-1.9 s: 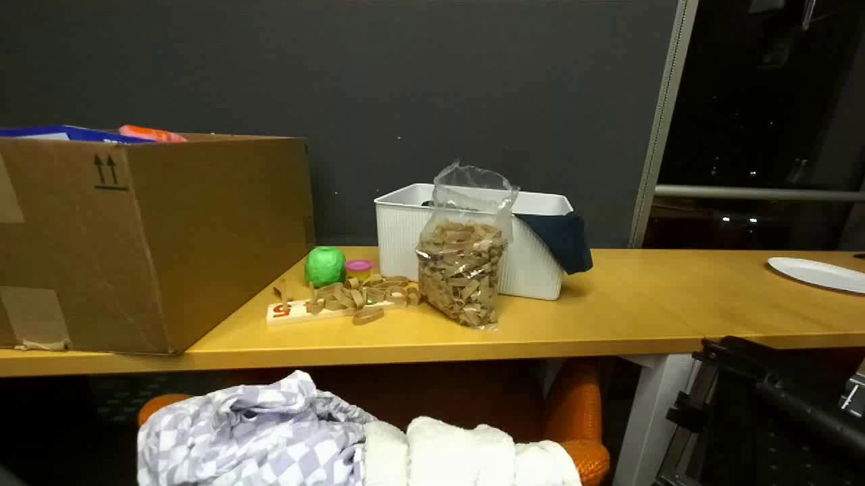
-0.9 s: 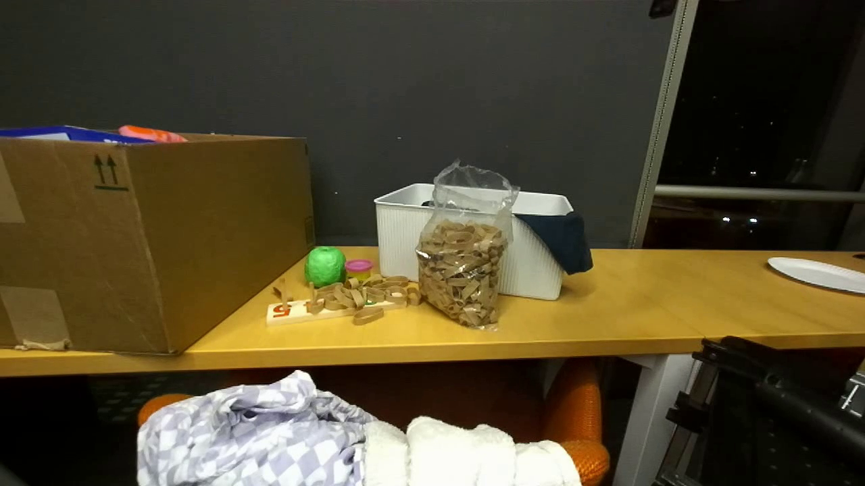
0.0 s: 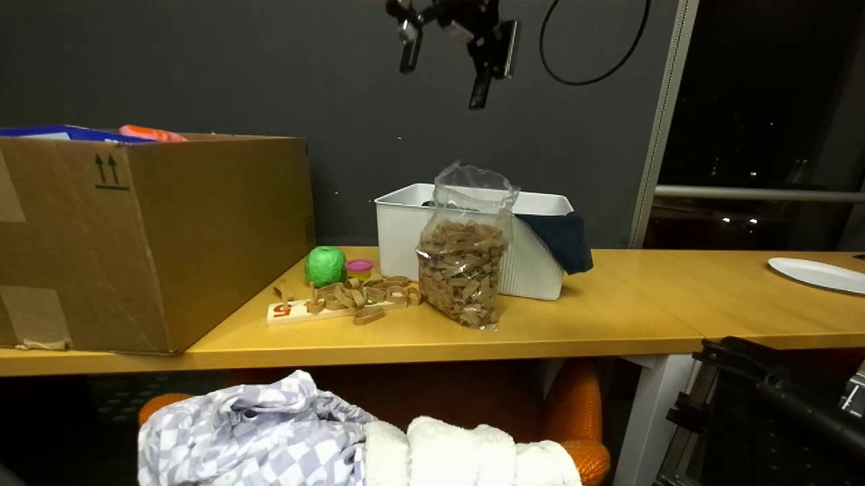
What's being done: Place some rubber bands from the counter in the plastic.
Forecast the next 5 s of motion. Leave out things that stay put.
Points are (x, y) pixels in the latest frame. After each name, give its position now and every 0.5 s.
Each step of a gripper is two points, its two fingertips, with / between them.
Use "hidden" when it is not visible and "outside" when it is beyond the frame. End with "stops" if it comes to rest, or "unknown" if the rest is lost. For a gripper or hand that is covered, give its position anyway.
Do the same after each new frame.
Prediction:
gripper: (475, 108)/(412, 75) (423, 180)/(359, 162) (401, 208)/(339, 202) (398, 214)/(338, 210) (397, 220)/(339, 221) (358, 262)/(295, 269) (365, 258)/(308, 267) (352, 256)/(296, 265) (344, 266)/(287, 276) (342, 266)/(285, 276) (354, 261)/(300, 274)

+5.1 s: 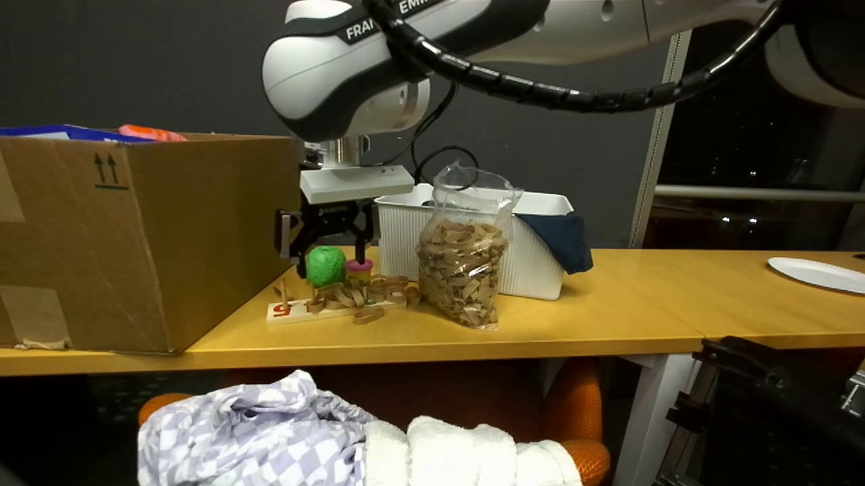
bunch of tan rubber bands: (346, 296) (346, 296) (346, 296) (346, 296) (346, 296) (347, 296) (347, 296) (344, 292) (337, 269) (326, 236) (318, 208)
gripper: (358, 262)/(305, 275) (356, 262)/(304, 278) (354, 263)/(303, 279) (367, 272)/(318, 290) (381, 285)/(334, 302) (375, 286)/(330, 302) (360, 297)/(341, 303) (352, 298)/(350, 299) (344, 274)/(343, 274) (338, 231)/(336, 231) (323, 207)/(320, 207)

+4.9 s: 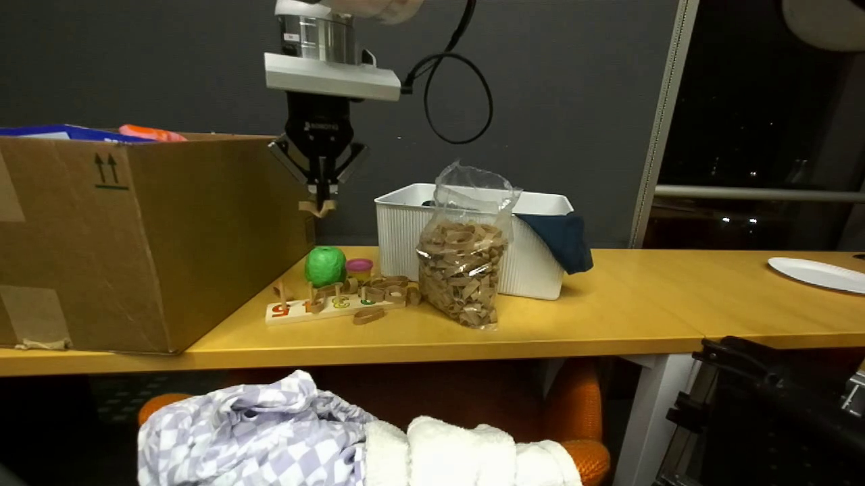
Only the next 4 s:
bunch of tan rubber bands: (318, 208) (325, 210) (353, 194) (380, 182) (406, 169) (438, 158) (457, 153) (467, 159) (473, 179)
gripper: (326, 208)/(323, 208) (328, 210)/(326, 210) (351, 195)/(348, 196) (378, 182)/(376, 182) (402, 168)/(401, 169) (433, 160)/(432, 161) (451, 157)/(451, 157) (462, 164)/(461, 164) (469, 175)/(469, 175)

